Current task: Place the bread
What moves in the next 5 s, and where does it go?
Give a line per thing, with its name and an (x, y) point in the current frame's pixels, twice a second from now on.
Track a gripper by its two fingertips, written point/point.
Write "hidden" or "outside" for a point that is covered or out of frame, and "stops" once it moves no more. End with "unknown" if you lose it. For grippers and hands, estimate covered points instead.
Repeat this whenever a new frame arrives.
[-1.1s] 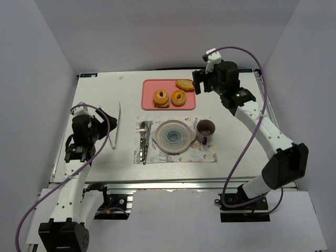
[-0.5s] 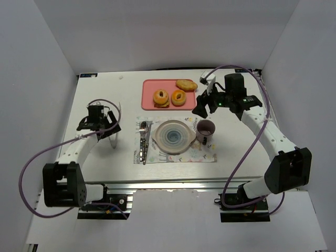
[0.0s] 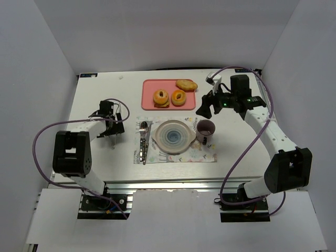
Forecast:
metal tongs: (112, 125) (112, 125) (114, 118) (130, 101) (154, 82) (163, 83) (168, 87) (169, 86) (171, 87) (172, 88) (173, 91)
robot's left gripper: (104, 136)/(119, 132) (107, 129)/(120, 126) (113, 128)/(114, 127) (125, 100)/(130, 97) (152, 86)/(157, 81) (162, 88)/(166, 83) (167, 92)/(171, 87) (168, 92)/(173, 86) (169, 94)/(174, 89) (172, 91)/(176, 85) (173, 95)/(177, 90)
robot's right gripper: (196, 112)/(205, 103) (199, 111)/(207, 102) (200, 110)/(209, 102) (202, 110)/(211, 102) (204, 112)/(212, 104) (205, 112)/(214, 105) stops

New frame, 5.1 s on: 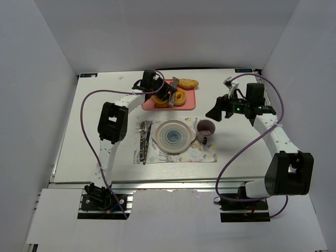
oblong golden bread: (187, 83) (188, 83) (188, 81) (191, 66) (185, 87) (178, 118) (175, 134) stops
metal tongs: (173, 91) (174, 92) (174, 92) (176, 82) (164, 103) (153, 133) (150, 145) (149, 142) (139, 133) (120, 125) (109, 130)
robot's left gripper: (174, 96)/(177, 90) (175, 94)/(177, 91) (176, 94)/(177, 92) (178, 83)/(179, 81) (166, 100)/(167, 98) (153, 146)/(154, 145) (152, 152)/(155, 149) (151, 149)/(155, 145) (143, 137)/(148, 134) (112, 129)/(120, 127) (105, 137)/(113, 135)
robot's right gripper: (206, 114)/(215, 108) (207, 114)/(216, 108) (206, 114)/(216, 108) (206, 114)/(216, 108) (210, 111)/(220, 103) stops

